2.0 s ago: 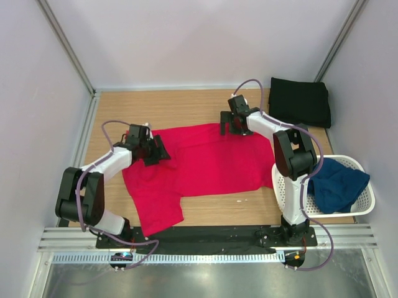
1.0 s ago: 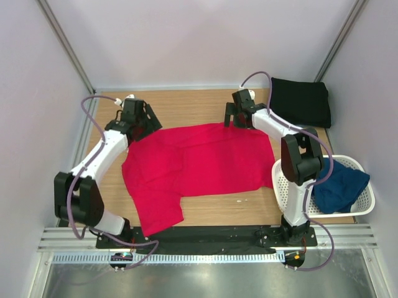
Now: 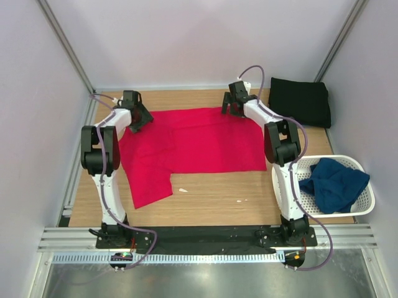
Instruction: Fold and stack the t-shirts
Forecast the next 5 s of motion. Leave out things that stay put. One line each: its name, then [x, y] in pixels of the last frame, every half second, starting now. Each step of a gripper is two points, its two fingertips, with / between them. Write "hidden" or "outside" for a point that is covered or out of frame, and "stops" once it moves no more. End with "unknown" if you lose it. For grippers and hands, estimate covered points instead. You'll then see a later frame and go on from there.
robot's left gripper: [141, 130]/[151, 122] [134, 123]/[147, 114] [126, 188]/[137, 174] [134, 213]/[138, 203] [133, 201]/[136, 195] [132, 202]/[136, 195] [133, 206]/[136, 201] [133, 202]/[133, 202] stops
robot's right gripper: [227, 114]/[244, 116] [227, 107]/[244, 110] [239, 125]/[258, 130] [241, 132]/[260, 138] [247, 142]/[267, 147] [252, 150]/[272, 156] [252, 149]/[272, 155] [251, 148]/[270, 154] [251, 155]/[268, 162] [255, 156]/[269, 163] [261, 160]/[268, 163]

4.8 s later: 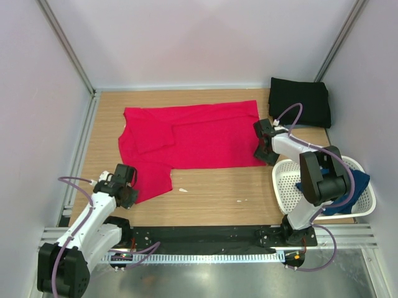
red t-shirt: [186, 142] [187, 142] [187, 142] [187, 142] [187, 142] [187, 142] [187, 140] [189, 136] [192, 129] [195, 125] [196, 124]
robot's left gripper: [133, 201]/[133, 201] [133, 196]/[133, 196] [130, 175]/[130, 175] [130, 206]/[137, 197] [132, 207]/[138, 200] [136, 201]/[139, 198] [137, 188]/[137, 188] [131, 159]/[131, 159] [134, 128]/[134, 128] [136, 112]/[136, 111] [141, 106]/[141, 106]
robot's right gripper: [261, 160]/[269, 164] [264, 161]/[264, 161] [262, 149]/[262, 149] [262, 152]/[262, 152] [263, 154]/[263, 154] [264, 156]/[264, 156] [264, 155]/[264, 155] [264, 144]/[264, 144] [262, 130]/[262, 130] [265, 125]/[265, 125] [265, 126]/[265, 126]

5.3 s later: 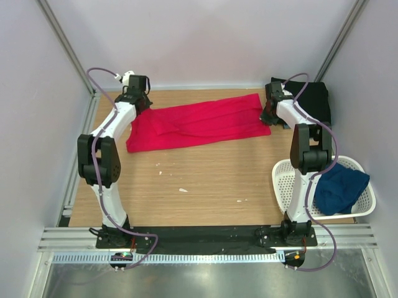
robot's left gripper: [143, 105]/[143, 105] [144, 102]/[144, 102] [139, 100]/[139, 100] [141, 101]/[146, 98] [140, 106]/[155, 96] [155, 131]/[169, 120] [156, 130]/[170, 119] [156, 132]/[170, 121] [156, 123]/[170, 112] [154, 128]/[168, 117] [154, 140]/[167, 128]
robot's right gripper: [266, 124]/[266, 124] [265, 123]/[265, 123] [265, 123]/[265, 123] [260, 120]/[265, 123] [255, 108]/[265, 115] [265, 123]/[267, 125] [268, 131]/[268, 131] [263, 121]/[265, 122] [257, 101]/[262, 105] [240, 110]/[249, 115] [215, 124]/[223, 126]

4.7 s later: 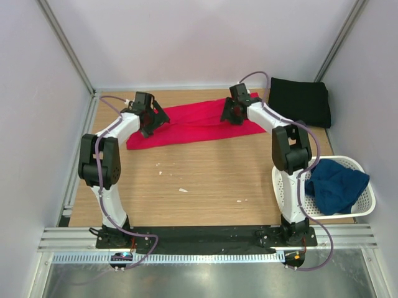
red t-shirt: [197, 122] [197, 122] [197, 122] [197, 122] [196, 125] [197, 133] [197, 145] [198, 159] [203, 162] stops
robot's left gripper: [154, 133]/[168, 122] [153, 140]/[166, 128] [151, 142]/[164, 130] [149, 132]/[161, 118] [148, 137]/[158, 123] [144, 126]/[155, 113] [155, 110]/[166, 99] [175, 108]/[188, 100] [184, 105]/[197, 98] [179, 92]/[187, 90] [183, 118]/[187, 118]
robot's right gripper: [222, 121]/[231, 123] [214, 122]/[221, 124] [215, 112]/[224, 116] [227, 99]/[241, 99] [228, 112]/[242, 110] [230, 141]/[244, 141] [216, 170]/[231, 169] [195, 198]/[210, 193] [200, 169]/[217, 166] [237, 128]/[258, 130] [240, 128]/[259, 130]

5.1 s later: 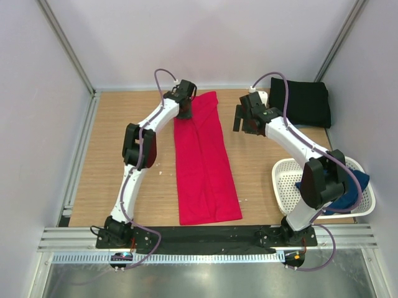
robot's left gripper: [183, 118]/[187, 118] [187, 117]/[190, 116] [189, 117]/[193, 117] [194, 116]/[208, 116] [202, 118]/[213, 118] [203, 118]/[205, 118] [203, 116]/[204, 116] [209, 119]/[210, 119] [212, 128]/[224, 132] [188, 115]/[203, 114] [180, 144]/[195, 141]
robot's right gripper: [240, 128]/[259, 131] [239, 135]/[259, 137] [239, 135]/[258, 137] [240, 136]/[259, 138] [240, 137]/[260, 139] [241, 139]/[260, 141] [241, 141]/[260, 144] [242, 141]/[261, 144] [243, 140]/[262, 143] [227, 117]/[245, 120] [223, 113]/[235, 116]

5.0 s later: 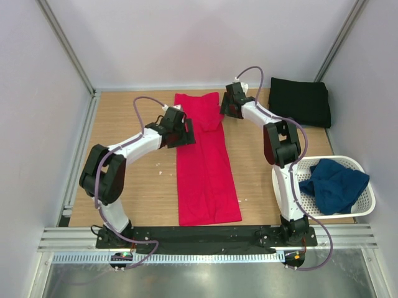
robot's left gripper: [180, 145]/[195, 142] [179, 149]/[193, 146] [179, 150]/[193, 147] [178, 154]/[192, 151] [177, 156]/[191, 153] [176, 159]/[191, 155] [176, 156]/[190, 152] [178, 145]/[192, 141] [177, 147]/[191, 142] [178, 151]/[190, 146] [190, 138]/[197, 135]
robot's right gripper: [223, 113]/[235, 116] [222, 110]/[226, 111] [220, 109]/[220, 109] [199, 113]/[199, 113] [211, 100]/[211, 100] [199, 108]/[200, 107] [191, 113]/[199, 111] [206, 103]/[206, 103] [207, 123]/[207, 123] [210, 114]/[215, 113] [227, 140]/[231, 141]

